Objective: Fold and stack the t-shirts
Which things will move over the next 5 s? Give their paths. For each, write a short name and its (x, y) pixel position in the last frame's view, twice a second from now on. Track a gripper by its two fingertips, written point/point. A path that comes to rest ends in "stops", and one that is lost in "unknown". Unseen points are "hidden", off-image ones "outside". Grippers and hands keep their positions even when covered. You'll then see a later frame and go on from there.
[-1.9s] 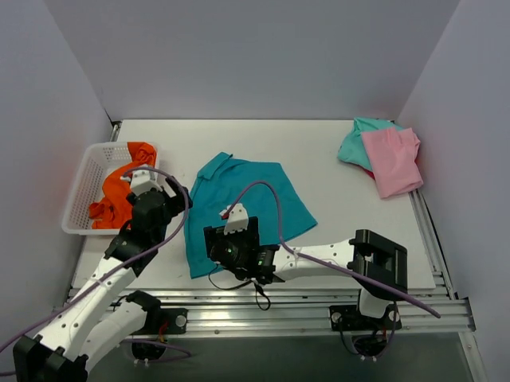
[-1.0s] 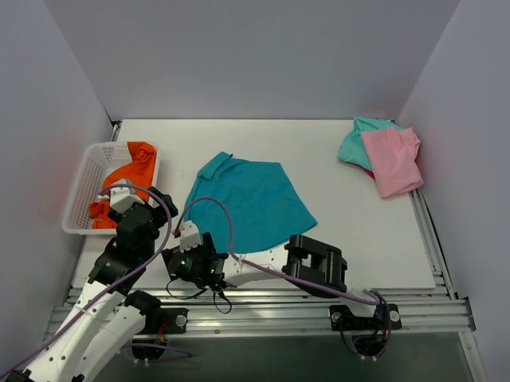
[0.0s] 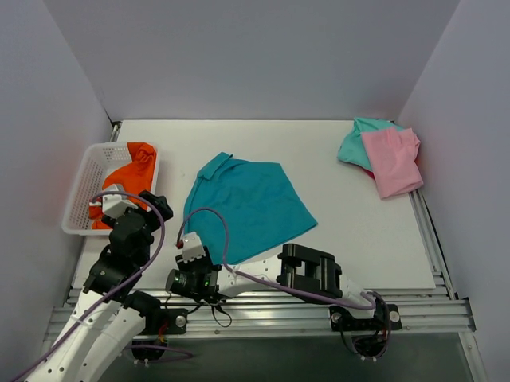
teal t-shirt: (241, 210) (257, 198) (275, 197) (280, 197) stops
robot's left gripper: (139, 211)/(163, 196) (141, 212)/(165, 197) (168, 206)/(192, 195) (224, 192)/(245, 190) (220, 192)/(241, 185) (218, 204)/(238, 194) (221, 196)/(234, 187) (214, 198)/(232, 187) (210, 188)/(229, 176) (215, 191)/(234, 181) (221, 194)/(237, 186)
robot's right gripper: (192, 266)/(201, 263) (242, 241)/(242, 241) (316, 178)/(316, 178) (320, 194)/(320, 194) (315, 198)/(315, 198) (315, 199)/(315, 199) stops

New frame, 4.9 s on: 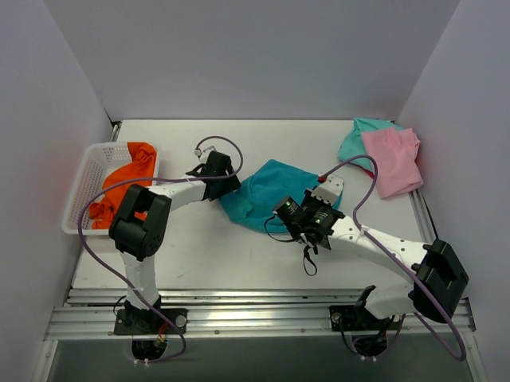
teal t-shirt: (281, 197) (281, 197) (279, 197) (264, 191) (243, 193) (227, 188) (255, 211) (257, 177) (255, 163) (252, 164) (252, 169)
robot's left gripper: (220, 194)/(238, 186) (225, 192)/(230, 190) (223, 194)/(223, 194) (200, 162)/(200, 162) (151, 147)/(151, 147) (75, 94)/(75, 94) (196, 138)/(196, 138) (203, 107)/(203, 107) (193, 116)/(214, 111) (168, 123)/(192, 112) (191, 190)/(214, 182)
robot's right gripper: (318, 201)/(318, 201) (319, 201)/(319, 201) (322, 201)/(322, 201) (323, 194)/(323, 194) (332, 171)/(332, 171) (338, 104)/(338, 104) (319, 141)/(319, 141) (310, 123)/(310, 123) (320, 133)/(339, 144) (315, 134)/(337, 146) (311, 181)/(334, 194)

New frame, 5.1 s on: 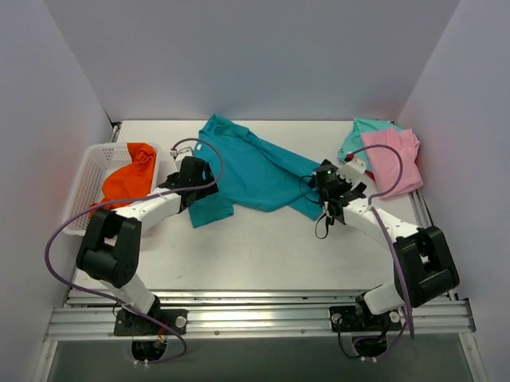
robot's left gripper: (190, 194)/(213, 186) (210, 187)/(212, 186) (210, 186)/(211, 186) (185, 194)/(206, 186) (181, 230)/(202, 221) (195, 226)/(206, 220) (208, 216)/(208, 216) (205, 215)/(205, 215) (206, 214)/(206, 214) (206, 212)/(206, 212) (205, 217)/(205, 217)
robot's right gripper: (318, 180)/(341, 195) (318, 113)/(342, 127) (357, 72)/(382, 90) (300, 192)/(325, 202) (301, 210)/(325, 221) (304, 209)/(329, 220) (289, 227)/(309, 238) (296, 225)/(317, 237) (304, 219)/(324, 231) (306, 221)/(311, 224) (308, 221)/(308, 221)

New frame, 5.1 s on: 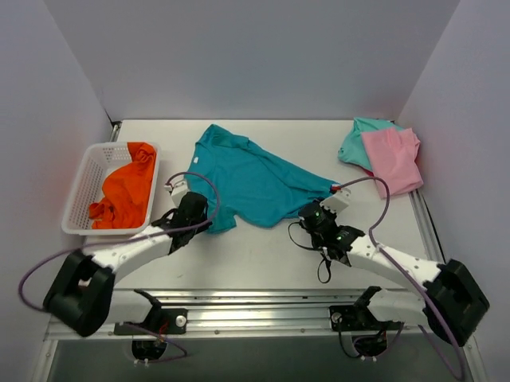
teal t-shirt: (253, 181) (271, 209) (264, 203) (261, 233) (251, 211) (250, 209) stops
robot's left gripper: (205, 219)/(205, 219) (162, 183)/(162, 183) (126, 123)/(126, 123) (196, 155)/(196, 155) (193, 129)/(213, 121) (181, 102)/(201, 94) (212, 150)/(212, 150) (222, 156)/(222, 156) (224, 150)/(224, 150) (224, 125)/(227, 124) (197, 116)/(224, 112)
robot's right gripper: (306, 212)/(306, 212) (378, 174)/(378, 174) (416, 119)/(416, 119) (312, 161)/(312, 161) (300, 125)/(320, 138) (295, 125)/(311, 135) (260, 192)/(260, 192) (263, 199)/(263, 199) (264, 200)/(264, 200) (267, 202)/(267, 202) (271, 181)/(295, 188)

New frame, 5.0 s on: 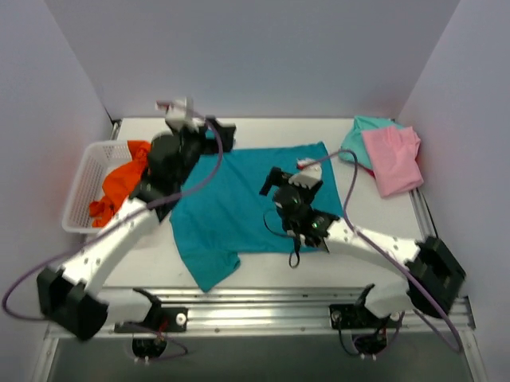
robot's left gripper: (207, 128)/(233, 127) (231, 239)/(256, 237) (189, 289)/(215, 285) (180, 288)/(203, 282) (191, 290)/(212, 284) (197, 288)/(208, 282) (208, 286)/(208, 286) (207, 266)/(207, 266) (204, 260)/(204, 260) (199, 255)/(199, 255) (198, 257)/(198, 257)
robot's right gripper: (270, 178)/(296, 185) (294, 199)/(320, 209) (316, 201)/(341, 215) (315, 202)/(340, 216) (314, 202)/(339, 216) (313, 203)/(338, 216) (313, 202)/(338, 216) (309, 207)/(332, 221) (318, 219)/(337, 236) (329, 231)/(345, 251) (327, 233)/(335, 242)

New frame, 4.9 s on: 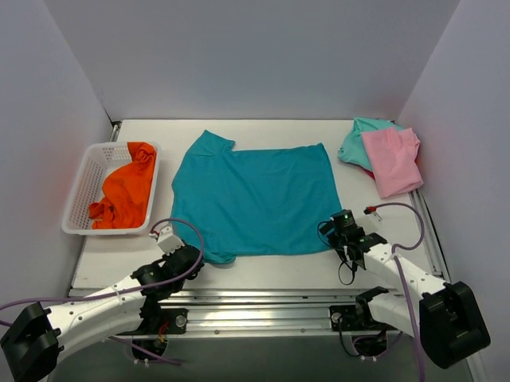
teal t-shirt: (251, 201) (253, 201) (258, 201) (258, 196) (260, 189) (263, 180) (263, 180) (263, 180) (262, 180) (260, 181) (259, 184)
robot's left gripper: (199, 256)/(199, 256) (197, 257)/(197, 257) (195, 247)/(195, 247) (202, 226)/(202, 226) (201, 199)/(201, 199) (192, 167)/(213, 157) (181, 171)/(204, 160) (189, 226)/(211, 214) (189, 234)/(210, 219) (194, 220)/(201, 214) (192, 223)/(192, 223)
robot's right gripper: (325, 232)/(338, 246) (334, 238)/(334, 238) (338, 244)/(338, 244) (331, 219)/(331, 219) (327, 199)/(327, 199) (325, 172)/(341, 190) (325, 150)/(345, 170) (324, 204)/(342, 219) (334, 200)/(351, 217) (338, 198)/(342, 202) (336, 207)/(336, 207)

